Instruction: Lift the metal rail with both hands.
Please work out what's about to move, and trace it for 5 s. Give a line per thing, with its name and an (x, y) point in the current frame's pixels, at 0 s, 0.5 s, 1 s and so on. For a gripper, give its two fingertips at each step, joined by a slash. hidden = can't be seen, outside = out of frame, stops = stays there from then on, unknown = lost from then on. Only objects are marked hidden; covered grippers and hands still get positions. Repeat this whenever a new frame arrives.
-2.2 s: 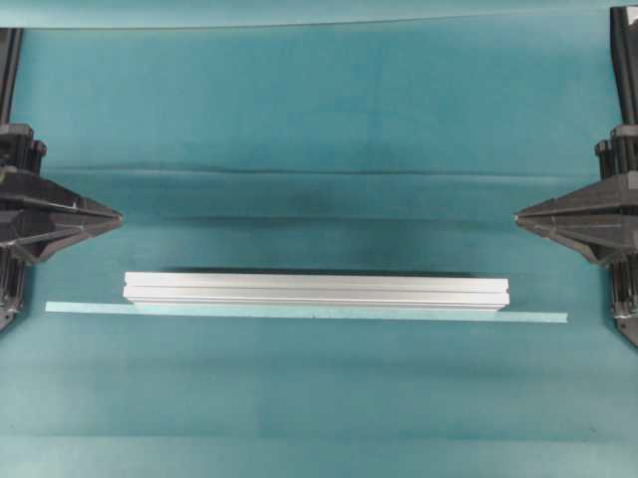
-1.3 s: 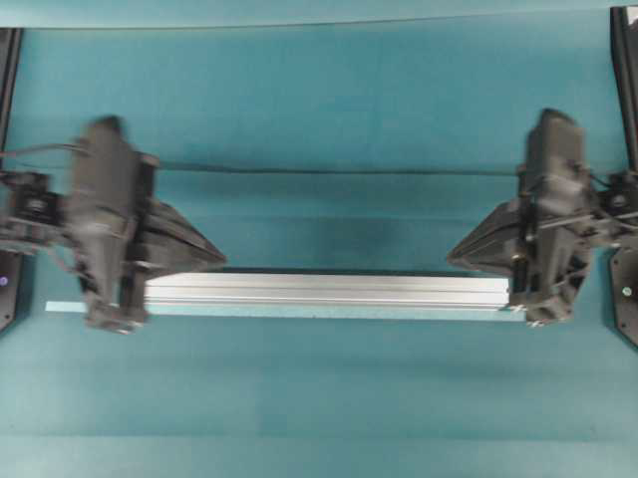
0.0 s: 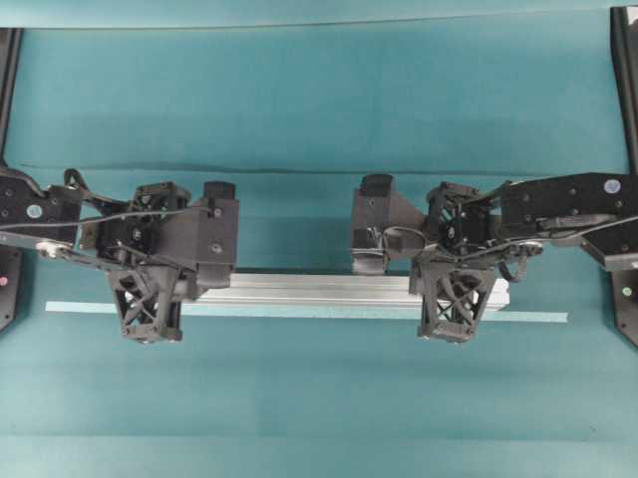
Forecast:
silver metal rail: (316, 291) (316, 291) (316, 291) (316, 291) (316, 291) (315, 289) (314, 283) (319, 262) (317, 239) (320, 211) (324, 187)
robot's left gripper: (225, 277)/(222, 296) (227, 258)/(221, 324) (238, 263)/(232, 325) (237, 263)/(232, 324) (234, 283)/(232, 307) (234, 284)/(232, 307) (228, 272)/(226, 296) (225, 251)/(223, 277) (216, 227)/(215, 256) (207, 198)/(207, 230) (205, 173)/(206, 207)
robot's right gripper: (408, 299)/(410, 279) (403, 331)/(407, 267) (399, 331)/(401, 271) (399, 334)/(402, 274) (397, 315)/(398, 289) (397, 315)/(398, 289) (399, 304)/(401, 277) (413, 287)/(415, 257) (419, 267)/(422, 234) (434, 245)/(438, 208) (445, 227)/(449, 187)

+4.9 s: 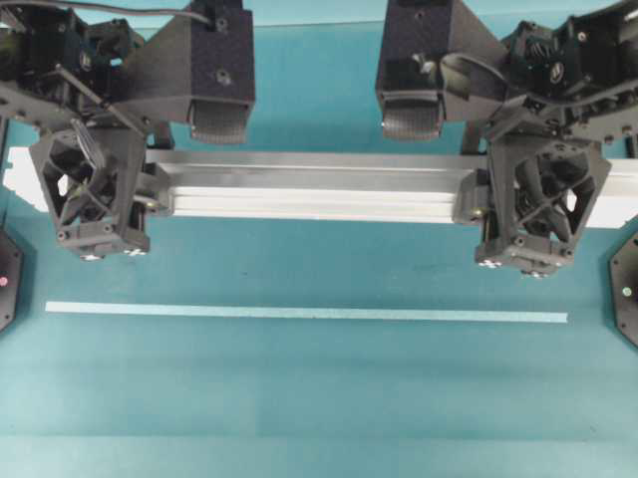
silver metal rail: (324, 186) (327, 193) (326, 222) (328, 253) (318, 270) (317, 281) (318, 287) stops
robot's left gripper: (205, 174)/(206, 209) (207, 175)/(207, 209) (216, 211)/(216, 240) (227, 245)/(228, 269) (225, 258)/(225, 281) (233, 275)/(234, 298) (232, 276)/(233, 299) (232, 279)/(233, 302) (235, 280)/(235, 303) (239, 280)/(239, 303) (240, 281)/(240, 304)
robot's right gripper: (445, 227)/(450, 187) (449, 232)/(453, 194) (437, 256)/(441, 224) (424, 280)/(428, 252) (404, 295)/(407, 268) (407, 306)/(409, 280) (403, 310)/(405, 284) (401, 314)/(403, 288) (400, 314)/(401, 289) (400, 315)/(402, 289) (403, 332)/(409, 282)

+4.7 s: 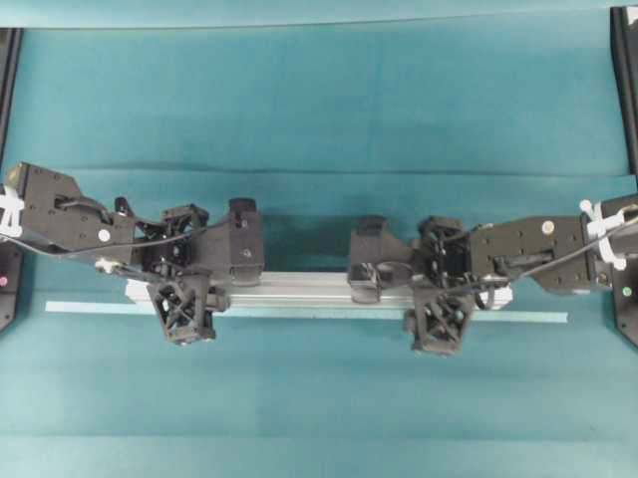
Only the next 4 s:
robot's left gripper: (241, 281)/(241, 303) (241, 266)/(241, 316) (247, 253)/(242, 317) (230, 229)/(223, 300) (209, 210)/(201, 288) (180, 188)/(171, 272) (160, 176)/(150, 263) (158, 175)/(148, 262) (155, 174)/(145, 261)
robot's right gripper: (403, 327)/(408, 282) (401, 332)/(407, 281) (387, 314)/(396, 262) (395, 286)/(403, 228) (404, 269)/(411, 207) (445, 256)/(449, 190) (460, 250)/(463, 183) (460, 243)/(464, 177) (460, 242)/(464, 176)

